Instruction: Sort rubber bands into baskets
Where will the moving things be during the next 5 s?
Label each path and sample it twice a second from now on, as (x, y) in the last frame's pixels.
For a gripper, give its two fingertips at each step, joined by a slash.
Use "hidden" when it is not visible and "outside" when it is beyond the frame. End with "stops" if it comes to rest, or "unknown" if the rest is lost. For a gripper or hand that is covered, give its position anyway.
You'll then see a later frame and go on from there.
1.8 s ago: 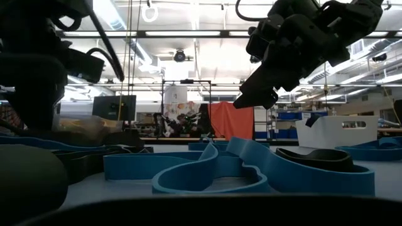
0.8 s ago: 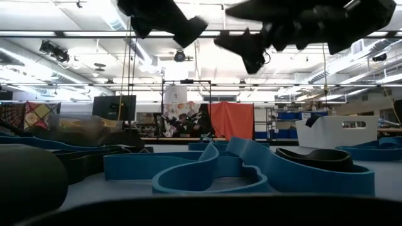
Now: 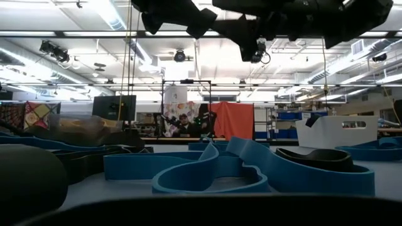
short black rubber band: (201, 23) (199, 24) (222, 70) (295, 95) hidden hidden hidden hidden hidden hidden hidden
robot's left gripper: (205, 24)/(206, 23) (206, 25)/(206, 24) (198, 58)/(202, 55) (184, 100)/(188, 99) (183, 105)/(187, 106) (179, 110)/(183, 110) (180, 109)/(184, 109) (176, 114)/(179, 115) stops
robot's right gripper: (213, 4)/(208, 25) (209, 12)/(207, 18) (225, 65)/(225, 65) (301, 91)/(301, 91) (328, 107)/(331, 107) (319, 110)/(334, 107) (312, 116)/(315, 112) (308, 132)/(305, 120) (308, 129)/(307, 122) (308, 116)/(308, 115) (342, 100)/(344, 99)

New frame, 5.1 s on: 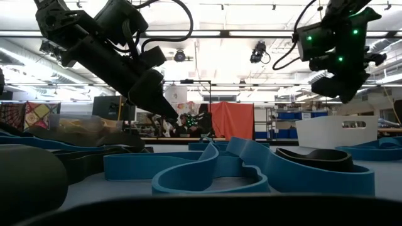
long black rubber band: (85, 137) (85, 137) (85, 137) (85, 137) (85, 137) (85, 137) (85, 138) (78, 141) (74, 143) stops
robot's left gripper: (174, 117)/(178, 118) (177, 109)/(182, 109) (185, 86)/(192, 82) (186, 85)/(193, 81) (164, 102)/(169, 100) (114, 113)/(111, 109) (142, 135)/(138, 132) (124, 148)/(121, 146) (133, 138)/(133, 138) (136, 135)/(132, 128) (136, 133)/(134, 126)
robot's right gripper: (346, 103)/(350, 100) (303, 83)/(320, 84) (285, 51)/(299, 57) (289, 61)/(302, 66) (277, 92)/(287, 94) (250, 104)/(257, 111) (250, 90)/(252, 101) (251, 90)/(253, 100) (251, 89)/(253, 100) (257, 88)/(257, 98) (257, 88)/(257, 98)

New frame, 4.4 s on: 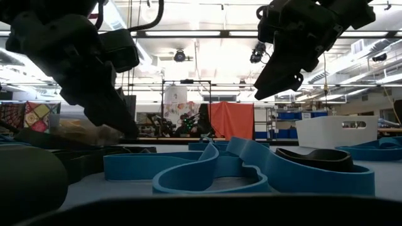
long black rubber band: (74, 143) (74, 143) (74, 143) (74, 143) (74, 143) (74, 143) (85, 138) (147, 109) (203, 93) (235, 94) (266, 94)
robot's left gripper: (135, 133)/(132, 128) (135, 135)/(133, 127) (134, 129)/(130, 124) (126, 140)/(125, 140) (121, 145)/(119, 147) (114, 155)/(112, 155) (116, 153)/(115, 153) (178, 83)/(178, 83) (197, 56)/(198, 55) (199, 52)/(199, 51) (184, 87)/(187, 84)
robot's right gripper: (257, 88)/(257, 98) (257, 88)/(257, 98) (260, 97)/(260, 103) (260, 104)/(262, 108) (261, 104)/(260, 106) (254, 99)/(253, 99) (239, 79)/(239, 79) (224, 48)/(223, 52) (220, 36)/(217, 51) (210, 73)/(211, 74) (235, 71)/(235, 71)

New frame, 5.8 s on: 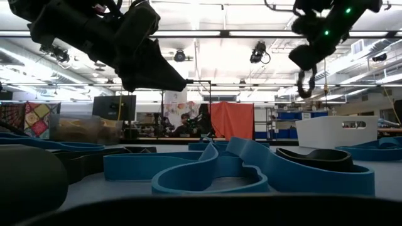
long black rubber band: (307, 82) (318, 93) (317, 100) (318, 100) (326, 102) hidden hidden hidden hidden hidden hidden
robot's left gripper: (183, 89)/(186, 85) (176, 101)/(178, 100) (184, 93)/(187, 91) (184, 94)/(186, 92) (184, 95)/(186, 93) (183, 95)/(185, 94) (182, 101)/(183, 99) (103, 128)/(103, 125) (27, 117)/(25, 114) outside outside
robot's right gripper: (304, 68)/(304, 68) (316, 85)/(319, 82) (317, 89)/(322, 80) (322, 86)/(327, 78) (328, 87)/(330, 83) (326, 96)/(327, 94) (292, 91)/(299, 94) (281, 79)/(284, 83) (268, 120)/(270, 124) (263, 125)/(264, 129) (262, 122)/(262, 127)

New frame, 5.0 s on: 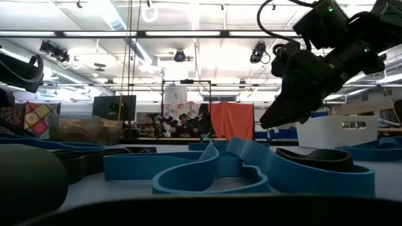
long black rubber band: hidden hidden hidden hidden (66, 94) (120, 59) (169, 55) (178, 62) (174, 72) (168, 68) (176, 67)
robot's left gripper: outside (36, 94)/(36, 94) outside outside (49, 95)/(49, 95) (151, 37)/(151, 36) (187, 31)/(187, 31) (182, 40)/(182, 40) (179, 46)/(179, 46) (181, 44)/(182, 44) (183, 42)/(183, 42)
robot's right gripper: (262, 122)/(262, 127) (247, 113)/(247, 117) (244, 119)/(243, 123) (247, 119)/(246, 123) (239, 102)/(238, 107) (214, 36)/(210, 50) (192, 18)/(191, 38) (194, 32)/(194, 43) (198, 26)/(199, 34) (199, 36)/(202, 43) (197, 33)/(201, 45)

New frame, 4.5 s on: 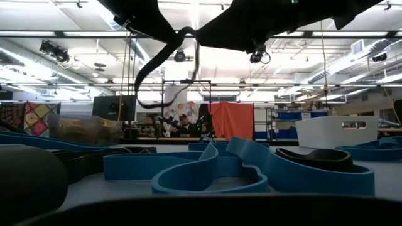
long black rubber band: (168, 68) (176, 67) (184, 67) (234, 77) (294, 89) (318, 102) (318, 115) stops
robot's left gripper: (181, 44)/(182, 44) (183, 42)/(183, 42) (186, 42)/(186, 42) (167, 64)/(170, 63) (158, 90)/(163, 89) (149, 100)/(154, 99) (129, 93)/(131, 90) (42, 120)/(39, 117) outside outside outside
robot's right gripper: (199, 36)/(202, 43) (197, 33)/(201, 45) (198, 36)/(198, 37) (237, 53)/(237, 53) (299, 75)/(299, 75) (321, 97)/(321, 96) (318, 106)/(325, 101) (298, 105)/(307, 105) (285, 91)/(290, 95) (288, 84)/(292, 89) (275, 75)/(277, 79)

